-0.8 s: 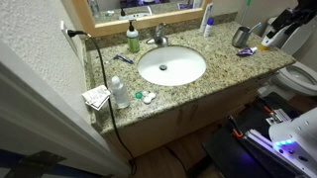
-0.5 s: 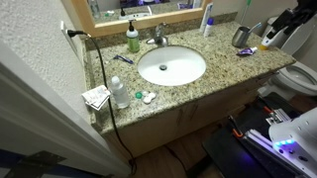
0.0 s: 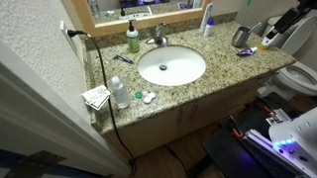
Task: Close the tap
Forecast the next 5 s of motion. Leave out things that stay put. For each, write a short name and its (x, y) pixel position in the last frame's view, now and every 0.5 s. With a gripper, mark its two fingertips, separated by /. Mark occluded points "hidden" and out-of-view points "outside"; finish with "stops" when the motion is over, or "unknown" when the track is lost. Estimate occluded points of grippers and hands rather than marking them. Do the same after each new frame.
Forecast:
black two-finger gripper: (267, 37)/(271, 39) (250, 49)/(253, 50) (235, 44)/(242, 45) (221, 39)/(231, 39) (206, 34)/(220, 33) (194, 33)/(209, 33) (181, 31)/(197, 32) (174, 29)/(190, 31) (169, 28)/(185, 30) (162, 25)/(178, 27) (158, 23)/(174, 25)

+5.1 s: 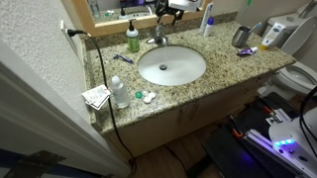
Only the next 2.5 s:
chrome tap lever: (160, 28) (160, 28) (160, 30) (160, 32) (160, 33) (160, 35)
black two-finger gripper: (158, 23)/(173, 25) (160, 25)/(168, 26) (160, 28)/(165, 29) (160, 32)/(166, 33) (160, 34)/(168, 37) (160, 37)/(169, 40)

